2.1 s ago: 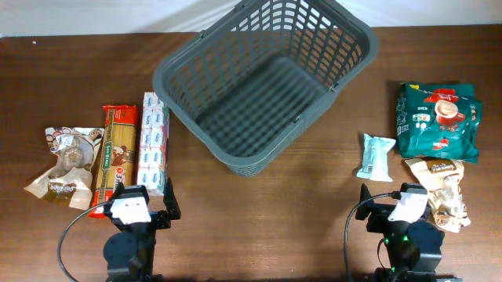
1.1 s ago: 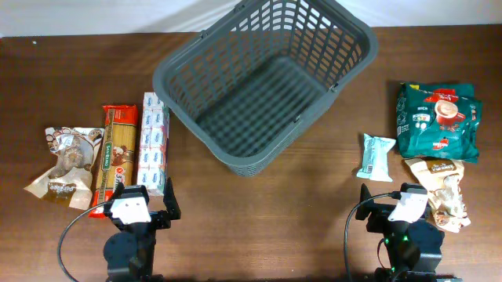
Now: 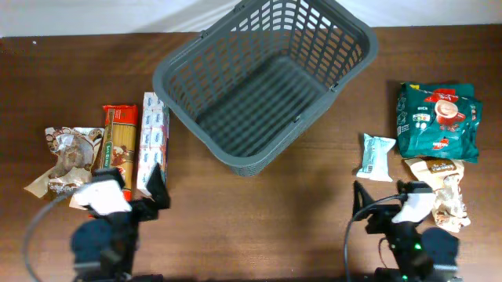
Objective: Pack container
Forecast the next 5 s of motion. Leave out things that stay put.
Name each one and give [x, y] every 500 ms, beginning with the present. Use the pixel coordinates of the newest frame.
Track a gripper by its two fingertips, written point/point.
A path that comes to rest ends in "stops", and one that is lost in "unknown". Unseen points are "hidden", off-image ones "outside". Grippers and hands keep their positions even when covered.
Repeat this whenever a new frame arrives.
robot's left gripper: [106, 171]/[151, 161] [82, 149]/[135, 138] [81, 142]/[137, 134] [122, 103]/[162, 91] [134, 125]/[167, 102] [162, 126]/[195, 103] [174, 125]/[201, 103] [187, 127]/[207, 110] [187, 127]/[207, 109] [191, 122]/[195, 117] [190, 119]/[193, 116]
robot's right gripper: [359, 181]/[399, 181] [399, 168]/[455, 168] [410, 118]/[468, 121] [396, 53]/[447, 54] [377, 37]/[421, 37] [372, 24]/[413, 24] [362, 19]/[401, 18] [357, 21]/[393, 21] [330, 35]/[364, 32] [347, 41]/[364, 39] [353, 46]/[367, 45]

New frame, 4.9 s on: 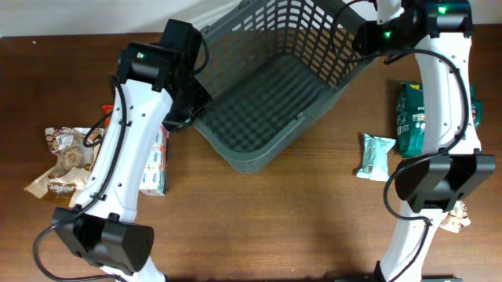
grey plastic basket: [267, 78] [263, 81] [257, 82] [253, 82] [252, 81] [251, 81] [252, 79] [251, 80] [247, 80] [241, 82] [238, 83]
robot's left gripper: [191, 120]/[194, 117] [180, 117]/[183, 114] [166, 107]/[169, 106] [161, 102]/[165, 100] [157, 98]/[161, 97] [156, 96]/[160, 94] [155, 90]/[158, 88] [151, 86]/[155, 85] [150, 82]/[153, 81] [137, 75]/[157, 70] [105, 66]/[146, 55]
robot's right gripper: [353, 45]/[367, 44] [353, 53]/[364, 52] [351, 65]/[364, 65] [353, 69]/[365, 69] [353, 68]/[359, 68] [354, 70]/[358, 71] [356, 81]/[360, 81] [352, 83]/[355, 84] [351, 81]/[354, 81] [345, 82]/[354, 82] [343, 81]/[360, 78]

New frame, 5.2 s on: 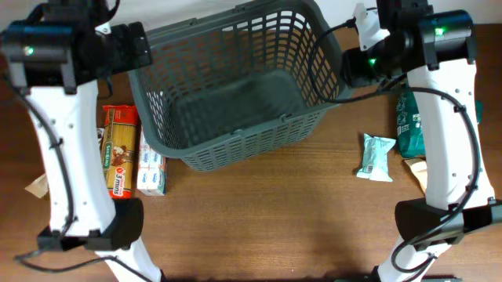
grey plastic basket: [238, 83] [238, 83] [238, 81] [242, 76] [252, 71] stops
robot's left gripper: [87, 64]/[139, 50] [9, 94]/[79, 69] outside/[51, 103] outside/[45, 112] stops
robot's right gripper: [342, 74]/[361, 70] [335, 60]/[360, 54] [329, 65]/[337, 63] [330, 70]/[334, 69] [344, 73]/[348, 73] [345, 74]/[349, 74] [343, 68]/[376, 70] [404, 55]/[454, 57] [455, 96]/[500, 113] [447, 99]/[485, 111] [428, 118]/[461, 128]

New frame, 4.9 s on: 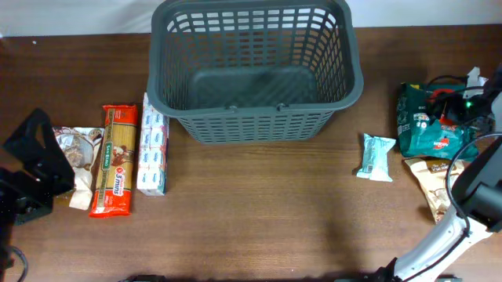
green coffee bag: [438, 122] [440, 117] [435, 103] [438, 27] [318, 41] [272, 54] [267, 75] [268, 85] stops
beige and brown pouch: [441, 190] [441, 190] [441, 190] [441, 190] [441, 190] [441, 190] [441, 190] [441, 190] [441, 190] [441, 190] [445, 175]
robot's right gripper: [430, 113]/[464, 123] [445, 124]/[447, 125] [442, 107]/[445, 108] [456, 6]/[461, 6] [330, 11]/[334, 9] [277, 43]/[280, 41] [267, 71]/[291, 60] outside [485, 91]/outside [439, 173]/[483, 184] [424, 198]/[458, 206]

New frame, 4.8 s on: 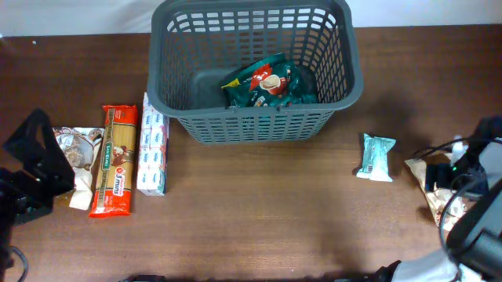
beige and brown pouch: [441, 190] [454, 143] [422, 69] [321, 27] [255, 51] [253, 64] [251, 74] stops
small light blue packet: [376, 157] [376, 157] [376, 157] [376, 157] hidden hidden [376, 157] [376, 157] [376, 157] [379, 147] [425, 17]
robot's right gripper: [429, 191]/[469, 199] [441, 193]/[442, 193] [468, 24]/[469, 24] [289, 12]/[289, 11] [258, 67]/[259, 66] [261, 66]/[286, 50] [500, 38]/outside [380, 133]/[402, 146] [367, 158]/[389, 166] [378, 160]/[379, 160] [422, 10]/[422, 10]

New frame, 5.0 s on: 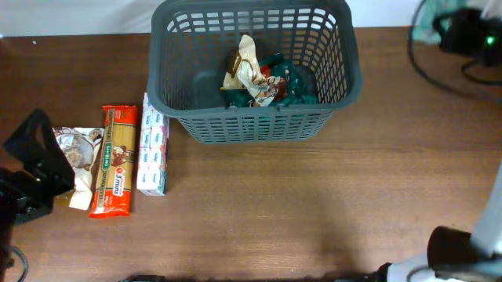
small light blue packet: [435, 16] [271, 34] [277, 66] [286, 57] [289, 53] stops
long white tissue pack: [153, 144] [153, 144] [153, 144] [153, 144] [153, 144] [153, 144] [153, 144] [155, 143] [157, 141] [139, 64] [179, 12]
robot's left gripper: outside/[45, 112] outside/[45, 112] outside/[45, 112] outside/[45, 112] outside/[48, 106] [104, 119]/[134, 116] [107, 138]/[135, 131] [143, 171]/[167, 166] [161, 172]/[164, 171] [115, 84]/[121, 83] [209, 44]/[215, 48]
robot's right gripper: [430, 13]/[431, 13] [280, 48]/[281, 47] [271, 77]/[292, 57] [338, 11]/outside [439, 45]/[480, 62] [448, 74]/[484, 97] stops

